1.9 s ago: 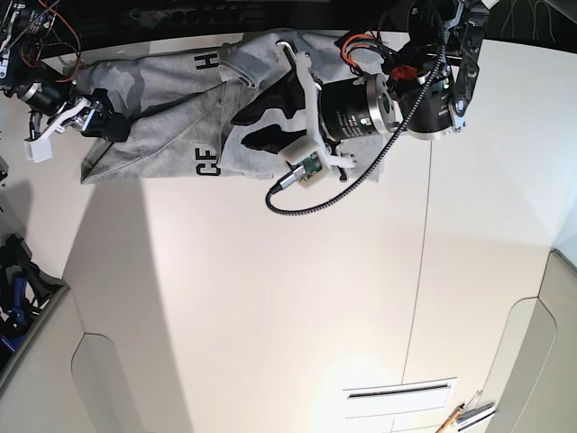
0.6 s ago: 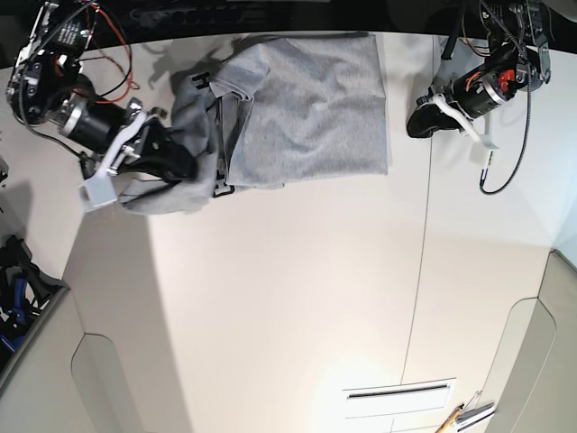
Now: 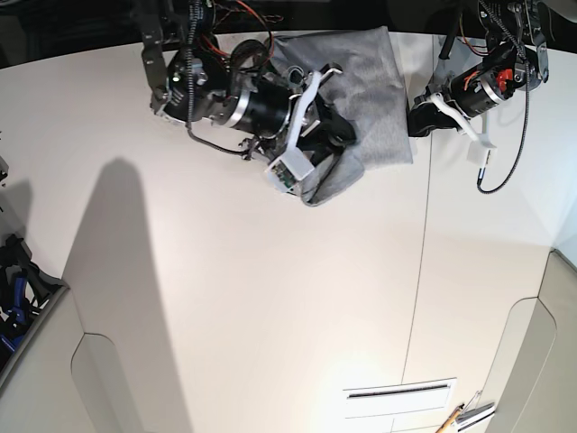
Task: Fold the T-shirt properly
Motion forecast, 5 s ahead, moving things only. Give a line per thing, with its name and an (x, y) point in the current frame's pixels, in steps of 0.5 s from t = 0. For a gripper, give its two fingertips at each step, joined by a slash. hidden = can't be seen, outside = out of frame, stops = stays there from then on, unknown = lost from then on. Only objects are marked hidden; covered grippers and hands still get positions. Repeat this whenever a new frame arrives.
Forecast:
robot's right gripper: (341, 146)/(338, 149) (379, 132)/(376, 135) (423, 115)/(407, 133) (301, 209)/(301, 209) (339, 125)/(316, 141) (377, 98)/(376, 99) (385, 125)/(357, 154) (357, 129)/(329, 151) (369, 135)/(369, 135) (362, 143)/(329, 172) (330, 164)/(293, 186)

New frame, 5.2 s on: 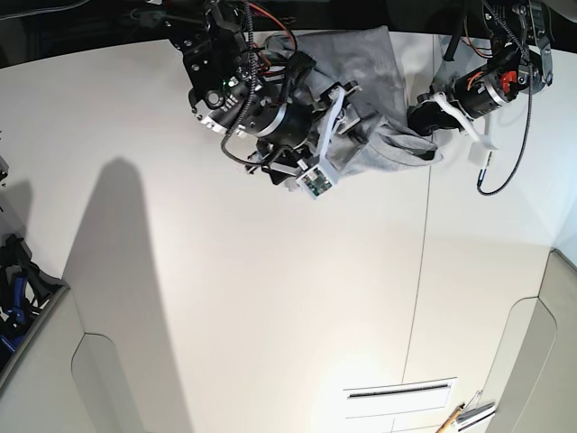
grey printed T-shirt: (342, 108) (343, 108) (345, 107) (343, 107) (341, 106) (351, 115) (365, 126) (378, 138) (352, 145) (325, 153) (188, 184)
robot's left gripper: (402, 124)/(402, 124) (402, 124)/(402, 124) (402, 124)/(402, 124) (470, 156)/(470, 156) (383, 88)/(383, 87) (378, 96)/(377, 96) (401, 191)/(400, 190) (493, 250)/(492, 250) (536, 203)/(535, 203) stops
robot's right gripper: (354, 151)/(318, 175) (367, 141)/(366, 142) (425, 89)/(412, 107) (422, 123)/(404, 150) (317, 244)/(317, 245) (296, 176)/(296, 176) (299, 120)/(299, 120) (324, 216)/(323, 216) (389, 142)/(388, 142) (313, 121)/(313, 122) (194, 144)/(193, 145)

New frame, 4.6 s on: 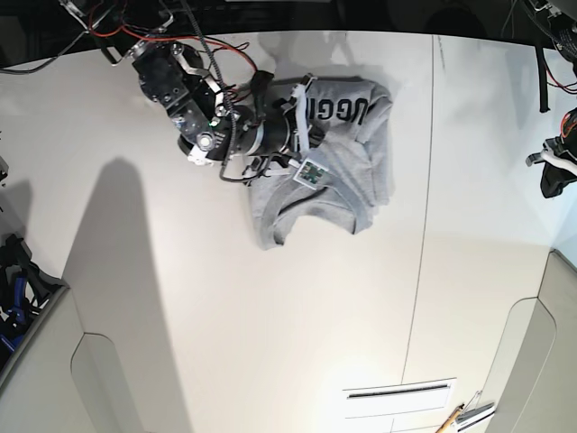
grey printed T-shirt: (320, 154) (155, 191) (83, 178) (124, 156) (140, 155) (124, 157) (108, 158) stops
robot's left gripper: (534, 202)/(533, 202) (534, 203)/(533, 203) (534, 202)/(533, 202) (534, 203)/(533, 203) (534, 203)/(533, 203) (534, 202)/(534, 202) (535, 203)/(534, 203) (539, 207)/(538, 207) outside outside outside
robot's right gripper: (289, 123)/(289, 124) (158, 152)/(158, 152) (88, 139)/(88, 139) (131, 137)/(131, 137) (144, 126)/(144, 127) (130, 133)/(130, 134) (105, 149)/(105, 149) (114, 252)/(114, 253) (136, 185)/(136, 185) (154, 1)/(153, 1) outside

